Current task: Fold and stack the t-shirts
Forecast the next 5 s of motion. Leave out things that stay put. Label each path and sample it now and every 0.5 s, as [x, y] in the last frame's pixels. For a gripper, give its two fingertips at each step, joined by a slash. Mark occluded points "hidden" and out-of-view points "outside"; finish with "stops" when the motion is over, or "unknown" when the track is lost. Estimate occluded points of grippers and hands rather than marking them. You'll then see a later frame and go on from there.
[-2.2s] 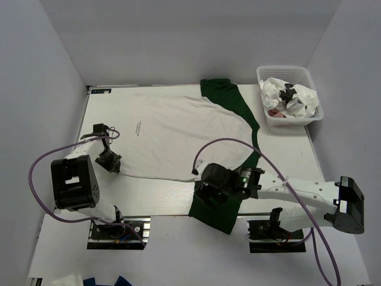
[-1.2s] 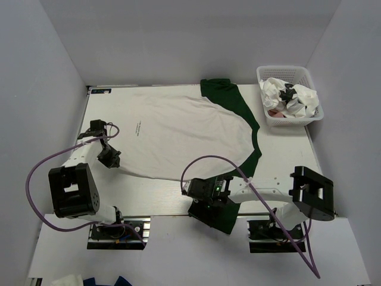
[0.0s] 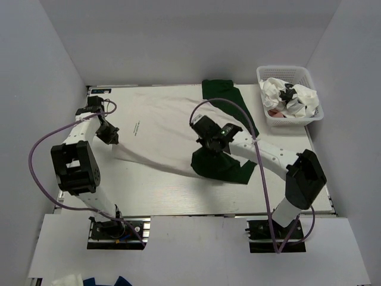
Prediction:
white and green Charlie Brown t-shirt: [186, 133] [186, 128] [185, 126] [184, 128] [183, 143] [183, 143] [183, 143] [183, 143] [184, 143] [184, 145] [185, 155]
robot's left gripper: [116, 143]/[116, 143] [116, 128]/[125, 117] [116, 129]/[128, 116] [120, 147]/[133, 135] [116, 170]/[130, 156] [107, 123]/[119, 111] [117, 121]/[125, 112] [124, 119]/[124, 119] [125, 120]/[125, 120] [122, 114]/[122, 114] [115, 131]/[115, 131]
robot's right gripper: [216, 150]/[216, 150] [216, 120]/[227, 113] [209, 127]/[225, 120] [209, 152]/[225, 148] [217, 166]/[234, 161] [211, 99]/[228, 99] [215, 86]/[231, 86] [210, 91]/[223, 92] [214, 95]/[214, 95] [222, 85]/[222, 85] [238, 126]/[238, 126]

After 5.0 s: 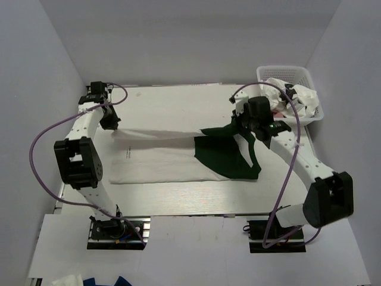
white and green Charlie Brown t-shirt: [185, 155] [185, 158] [183, 156] [182, 153] [181, 141] [181, 147] [188, 149] [199, 148] stops
robot's left gripper: [115, 129]/[115, 129] [98, 152]/[116, 143] [118, 147]/[134, 137] [128, 186]/[146, 177] [140, 169]/[159, 162] [141, 178]/[160, 175] [181, 201]/[200, 198] [191, 188]/[211, 189] [165, 209]/[184, 206] [179, 211]/[181, 211] [181, 201]/[181, 201]
robot's right gripper: [237, 124]/[237, 124] [238, 156]/[255, 151] [223, 150]/[239, 149] [213, 136]/[229, 138] [205, 111]/[219, 110] [202, 123]/[216, 122] [193, 107]/[206, 108] [206, 99]/[220, 98] [219, 178]/[234, 179] [216, 208]/[230, 211] [220, 203]/[220, 203]

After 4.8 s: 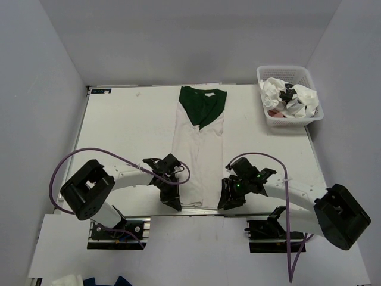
white and green Charlie Brown t-shirt: [199, 148] [199, 141] [199, 128] [199, 124] stops
robot's left gripper: [180, 209]/[180, 209] [185, 187]/[185, 187] [185, 143]/[185, 143] [184, 130]/[184, 130] [178, 124]/[194, 119] [163, 129]/[180, 124] [156, 148]/[173, 143] [161, 147]/[177, 143] [170, 156]/[174, 155] [175, 155]/[175, 155] [174, 156]/[174, 156]
robot's right gripper: [218, 207]/[223, 208] [214, 184]/[214, 184] [213, 140]/[213, 140] [218, 127]/[218, 127] [214, 116]/[221, 118] [203, 121]/[219, 125] [179, 110]/[193, 113] [208, 110]/[223, 115] [217, 139]/[233, 143] [212, 154]/[227, 157] [220, 156]/[220, 156]

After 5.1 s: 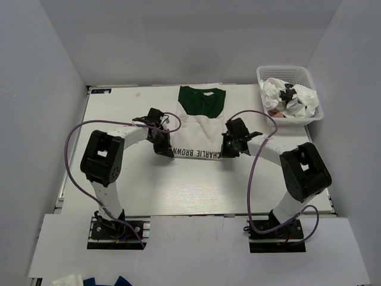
white and green Charlie Brown t-shirt: [199, 123] [197, 136] [198, 125] [199, 122] [201, 120] [201, 120] [200, 120] [199, 121] [198, 122] [197, 121] [185, 119]
robot's left gripper: [174, 156]/[174, 156] [170, 160]/[170, 160] [174, 117]/[174, 117] [176, 98]/[176, 98] [176, 103]/[189, 97] [176, 105]/[191, 102] [190, 108]/[202, 104] [182, 121]/[196, 117] [172, 107]/[188, 104] [167, 121]/[182, 120] [169, 119]/[169, 119]
robot's right gripper: [220, 156]/[220, 156] [218, 163]/[218, 163] [222, 126]/[222, 126] [222, 107]/[222, 107] [216, 91]/[228, 98] [220, 105]/[234, 110] [207, 113]/[218, 118] [206, 126]/[217, 132] [216, 120]/[230, 124] [232, 137]/[248, 143] [241, 140]/[258, 147]

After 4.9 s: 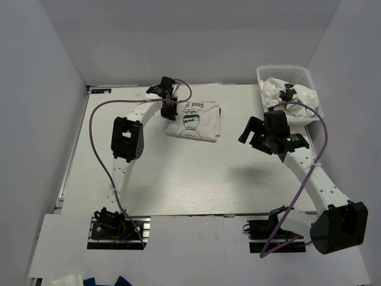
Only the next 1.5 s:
white and green Charlie Brown t-shirt: [194, 121] [141, 108] [116, 103] [115, 102]
robot's left gripper: [173, 120]/[173, 120] [123, 113]/[123, 113] [92, 101]/[93, 101] [84, 96]/[103, 94]
robot's right gripper: [240, 139]/[257, 146] [242, 138]/[259, 145] [240, 131]/[257, 138] [238, 125]/[255, 131]

